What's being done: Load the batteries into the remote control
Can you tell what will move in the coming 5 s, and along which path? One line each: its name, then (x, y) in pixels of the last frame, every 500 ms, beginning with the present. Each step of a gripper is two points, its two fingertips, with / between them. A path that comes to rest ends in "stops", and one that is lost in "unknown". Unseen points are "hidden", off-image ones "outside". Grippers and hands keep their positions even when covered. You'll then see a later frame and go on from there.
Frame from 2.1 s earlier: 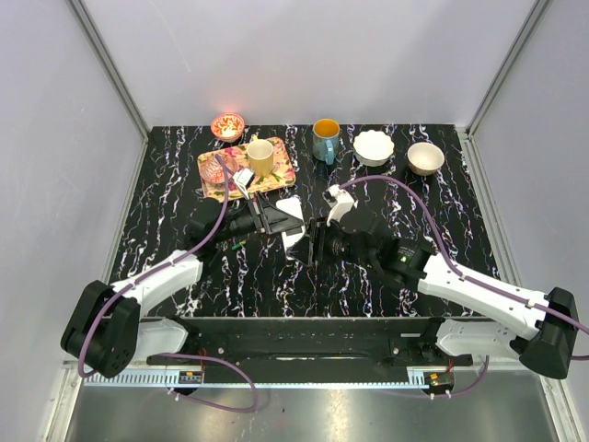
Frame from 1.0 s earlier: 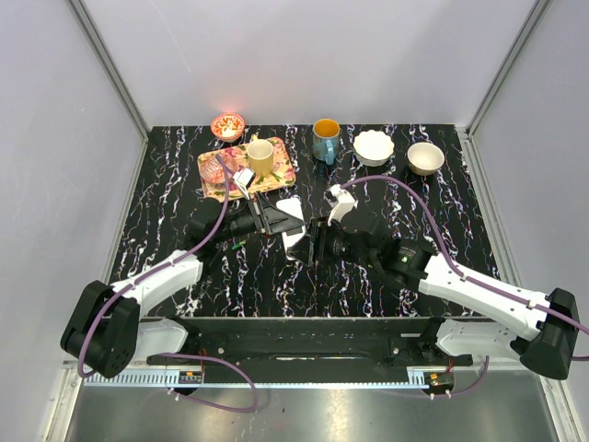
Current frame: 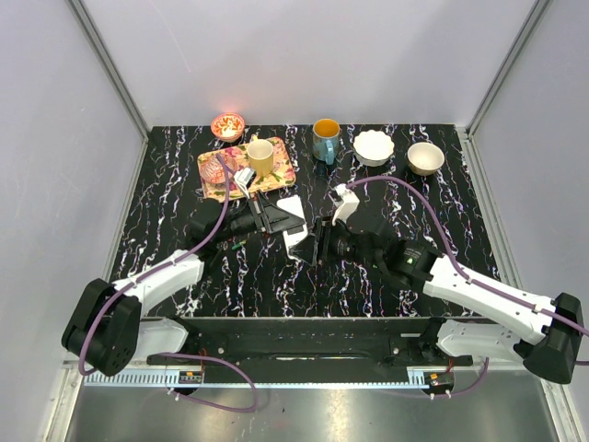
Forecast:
white remote control: (294, 227) (293, 227) (293, 227) (293, 229) (292, 232) (283, 252) (279, 259) stops
purple battery: hidden hidden hidden hidden (297, 255) (289, 274) (285, 281) stops
left gripper: (305, 220)/(302, 229) (304, 220)/(301, 229) (304, 220)/(301, 229) (304, 222)/(302, 231) (303, 225)/(301, 234) (293, 245)/(290, 253) (289, 252)/(286, 260) stops
right gripper: (289, 248)/(292, 253) (289, 247)/(291, 253) (288, 247)/(291, 252) (289, 248)/(292, 253) (321, 232)/(326, 238) (352, 252)/(358, 261) (362, 258)/(367, 267) (362, 258)/(367, 265) (362, 258)/(366, 264) (363, 248)/(369, 255) (361, 229)/(368, 235)

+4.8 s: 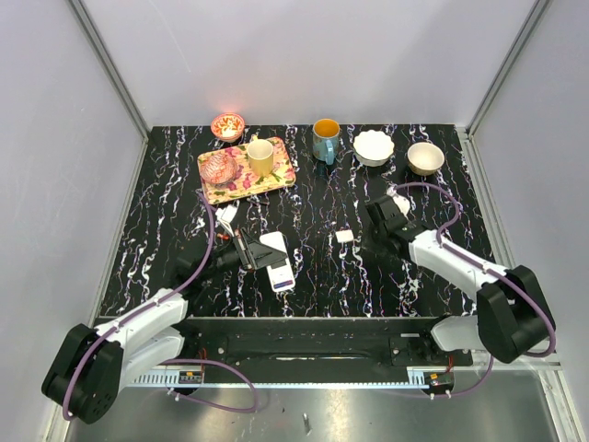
white remote control: (278, 262) (267, 251) (252, 236) (247, 231) (248, 233) (248, 233) (248, 235) (249, 235) (249, 240) (250, 243) (250, 245)
purple battery: (283, 284) (275, 273) (263, 257) (259, 252) (260, 254) (260, 254) (260, 256) (261, 257) (261, 262) stops
left gripper: (288, 255)/(285, 263) (276, 243)/(275, 252) (260, 227)/(260, 236) (255, 222)/(255, 231) (257, 224)/(257, 233) (257, 224)/(257, 233) (257, 225)/(257, 235) (258, 227)/(257, 236) (259, 232)/(258, 241) (260, 234)/(258, 243) (260, 237)/(258, 246)
right gripper: (364, 242)/(371, 249) (340, 218)/(347, 223) (305, 199)/(312, 204) (271, 196)/(277, 199) (261, 199)/(268, 203) (260, 200)/(267, 203) (269, 206)/(275, 209) (289, 215)/(295, 216) (319, 220)/(325, 220) (323, 225)/(330, 225) (325, 230)/(331, 230)

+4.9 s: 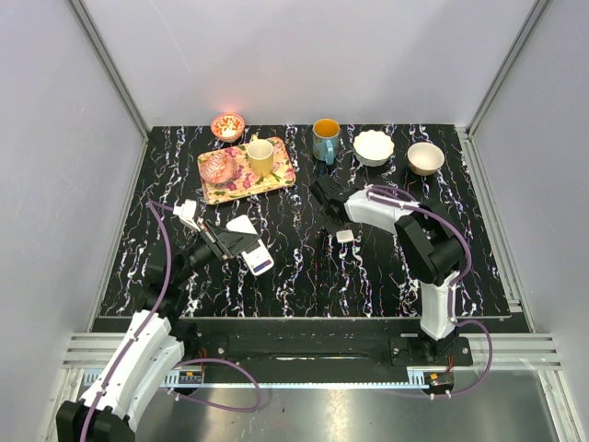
white remote control: (250, 245) (250, 245) (250, 245) (250, 245) (251, 246) (251, 247) (252, 247) (254, 245) (275, 240) (292, 236) (293, 233)
purple battery: (262, 266) (262, 266) (262, 266) (262, 266) (262, 267) (262, 268) (263, 268) (266, 265) (286, 259) (303, 252) (304, 249)
left gripper: (260, 237)/(258, 246) (260, 237)/(258, 246) (260, 237)/(258, 246) (260, 237)/(258, 246) (260, 238)/(258, 247) (260, 239)/(259, 247) (261, 239)/(260, 247) (262, 237)/(262, 245) (283, 231)/(281, 240) (298, 227)/(298, 235) (299, 224)/(299, 232)
right gripper: (325, 230)/(331, 230) (326, 232)/(332, 231) (319, 218)/(330, 222) (316, 241)/(325, 234) (319, 237)/(327, 231) (322, 232)/(328, 228) (326, 229)/(331, 226) (332, 226)/(338, 224) (332, 246)/(339, 245) (320, 250)/(326, 248) (310, 252)/(317, 250)

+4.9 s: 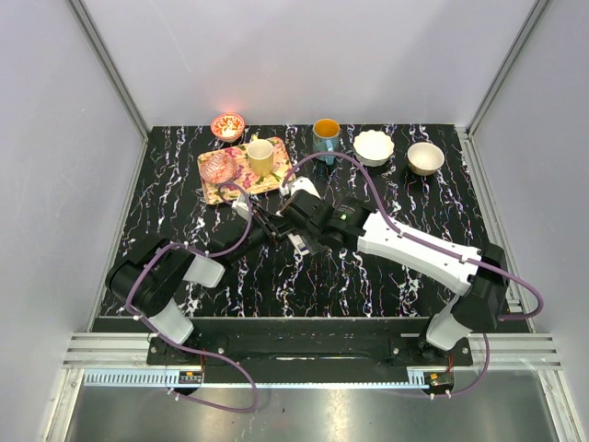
right gripper: (311, 252)/(318, 250) (305, 251)/(311, 250) (304, 252)/(310, 250) (303, 252)/(309, 250) (303, 252)/(309, 250) (303, 252)/(309, 250) (303, 253)/(309, 251) (312, 240)/(318, 240) (338, 231)/(344, 232) (330, 236)/(336, 238) (324, 240)/(330, 241)

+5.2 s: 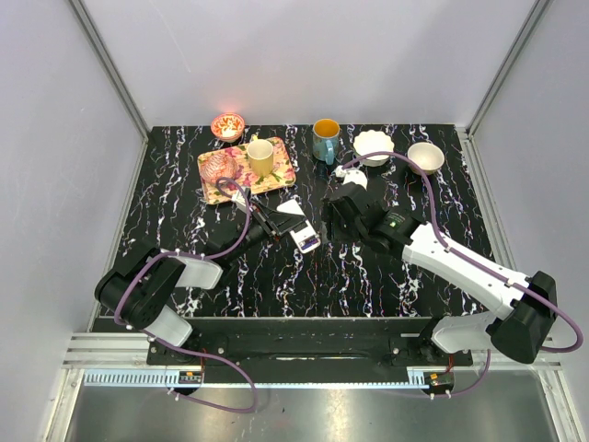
white remote control: (299, 227) (299, 227) (299, 224) (298, 221) (298, 217) stops
purple battery: (311, 244) (311, 244) (311, 243) (310, 240) (311, 237) (311, 235) stops
purple battery: (309, 240) (309, 240) (309, 239) (309, 236) (309, 233) (309, 231) stops
left gripper: (306, 216)/(306, 225) (306, 216)/(306, 225) (305, 215)/(306, 223) (304, 212)/(305, 220) (304, 208)/(305, 216) stops
right gripper: (323, 240)/(329, 241) (322, 238)/(328, 239) (320, 232)/(325, 234) (315, 223)/(319, 228) stops

